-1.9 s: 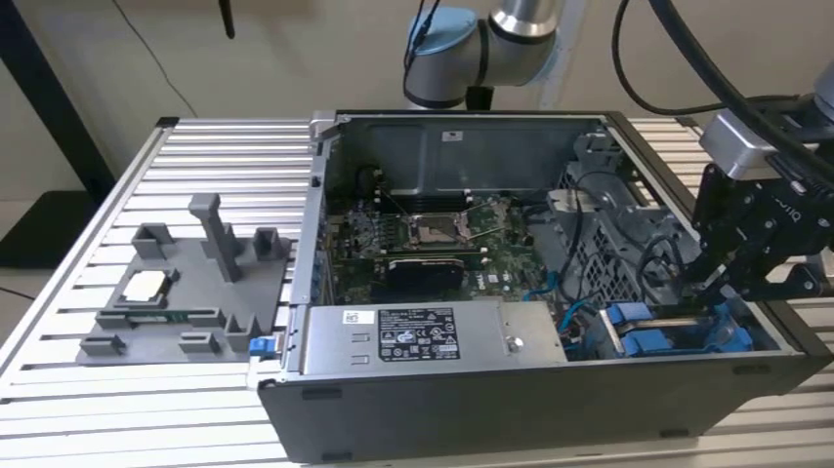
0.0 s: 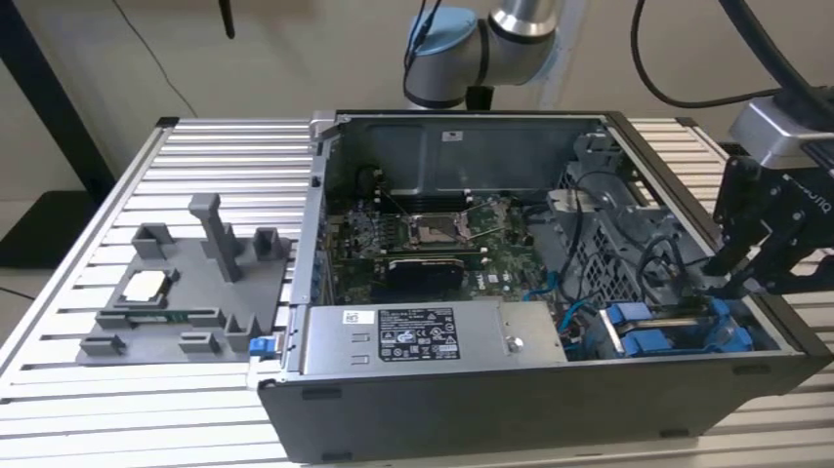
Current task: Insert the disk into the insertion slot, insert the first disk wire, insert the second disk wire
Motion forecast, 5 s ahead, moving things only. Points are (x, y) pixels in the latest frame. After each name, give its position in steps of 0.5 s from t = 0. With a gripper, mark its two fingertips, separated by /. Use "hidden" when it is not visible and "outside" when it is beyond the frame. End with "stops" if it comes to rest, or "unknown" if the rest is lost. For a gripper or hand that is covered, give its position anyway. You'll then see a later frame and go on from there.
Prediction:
gripper: (716, 272)/(731, 293) (724, 272)/(740, 293) (730, 272)/(746, 293) (731, 271)/(747, 292) (732, 271)/(748, 292) (732, 271)/(747, 292) (731, 270)/(745, 289) (732, 272)/(741, 284) (735, 275)/(738, 280) stops

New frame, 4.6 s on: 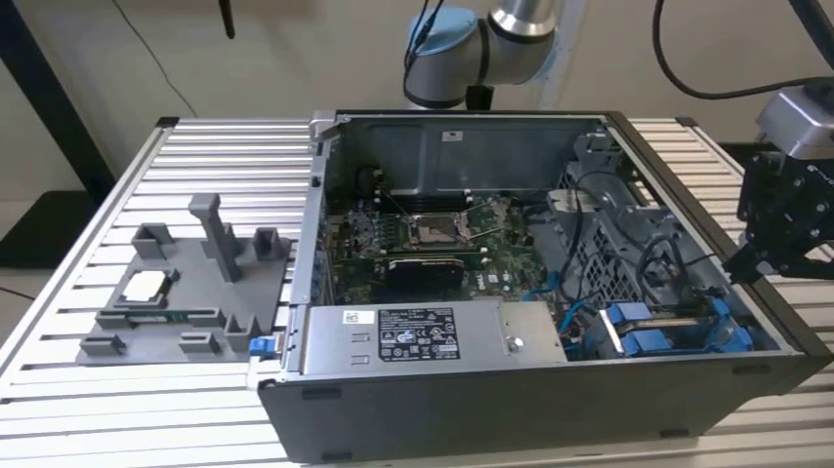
black disk cable connector: (731, 277) (722, 273) (713, 268) (705, 264) (696, 260) (688, 268) (680, 275) (672, 283) (666, 289) stops
gripper: (737, 271)/(741, 276) (733, 267)/(736, 272) (724, 262)/(728, 267) (712, 258)/(716, 264) (700, 253)/(703, 258) (682, 248)/(685, 253) (666, 250)/(669, 255) (666, 264)/(669, 269) (672, 285)/(675, 291) (668, 290)/(671, 296) (668, 292)/(671, 298)

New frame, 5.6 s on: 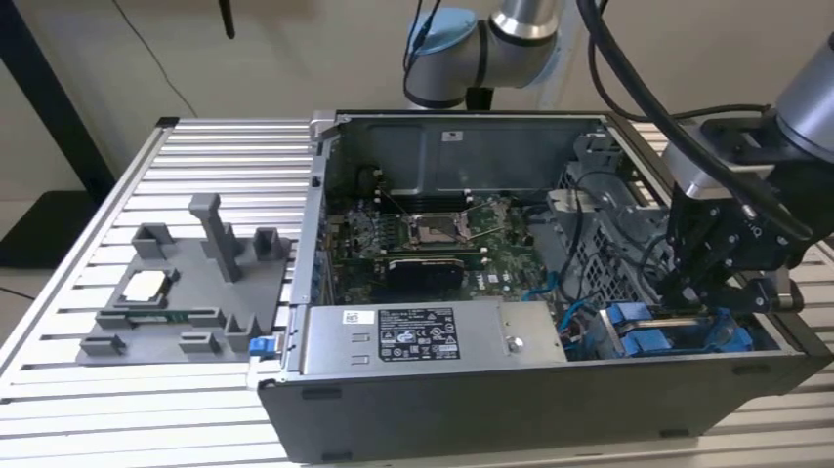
black disk cable connector: (663, 295) (663, 295) (663, 295) (663, 296) (663, 297) (662, 297) (664, 294) (666, 292) (659, 282) (656, 278) (657, 273)
gripper: (670, 294)/(673, 299) (670, 294)/(673, 299) (669, 294)/(672, 300) (669, 295)/(672, 301) (667, 299)/(670, 304) (669, 294)/(672, 300) (671, 284)/(679, 298) (670, 283)/(678, 296) (667, 275)/(676, 293) (664, 267)/(674, 288) (663, 263)/(668, 274)

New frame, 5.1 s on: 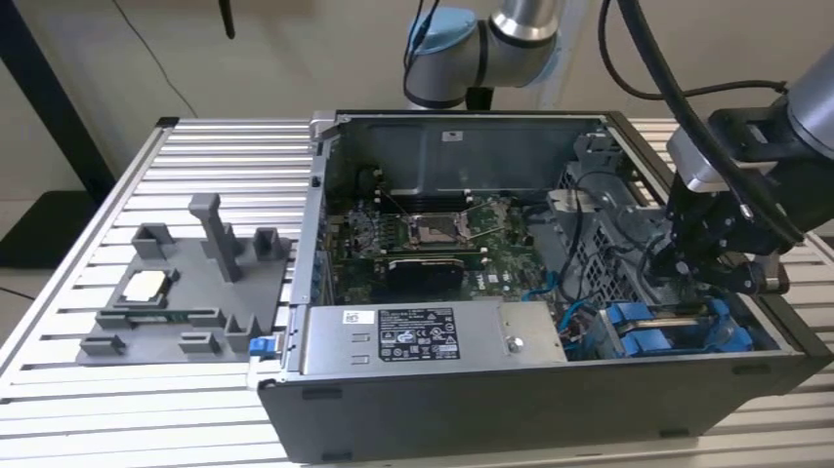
black disk cable connector: (657, 272) (663, 266) (669, 260) (672, 256) (678, 256) (703, 276) (718, 289) stops
gripper: (663, 264)/(666, 271) (670, 263)/(672, 269) (682, 247)/(686, 254) (686, 235)/(693, 248) (686, 234)/(693, 248) (689, 230)/(696, 244) (703, 233)/(711, 246) (717, 243)/(725, 256) (724, 254)/(733, 267) (728, 260)/(737, 273) (725, 265)/(733, 279)

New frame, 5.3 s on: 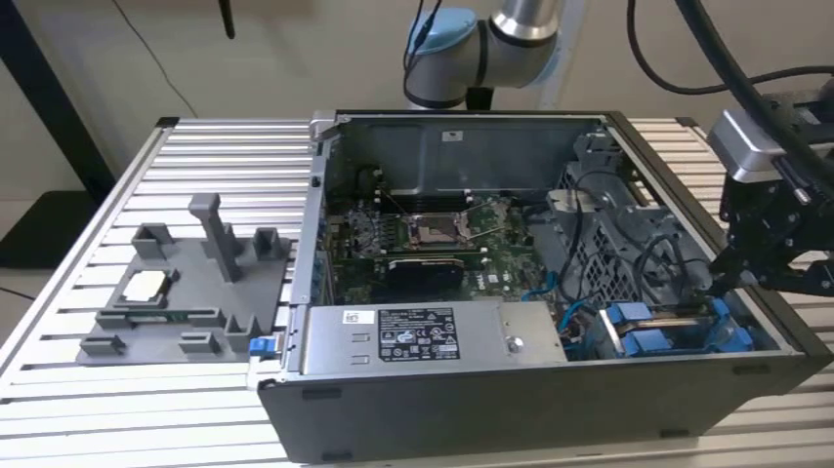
black disk cable connector: (718, 289) (716, 289) (714, 289) (711, 289) (715, 281) (705, 271) (690, 264) (673, 260) (667, 264) (664, 270) (660, 276)
gripper: (723, 268)/(731, 282) (719, 273)/(726, 287) (717, 279)/(722, 289) (717, 281)/(720, 287) (722, 270)/(724, 275) (712, 262)/(714, 267) (695, 253)/(697, 258) (679, 245)/(681, 249) (669, 246)/(671, 251) (666, 255)/(667, 260) (668, 268)/(670, 273)

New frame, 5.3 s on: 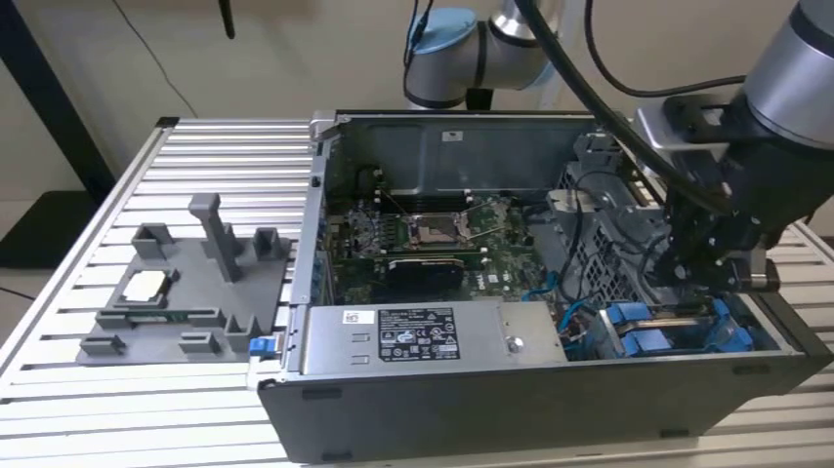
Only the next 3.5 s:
black disk cable connector: (658, 279) (661, 283) (663, 286) (666, 290) stops
gripper: (668, 272)/(670, 277) (668, 278)/(670, 283) (667, 283)/(670, 288) (669, 287)/(672, 292) (673, 288)/(676, 294) stops

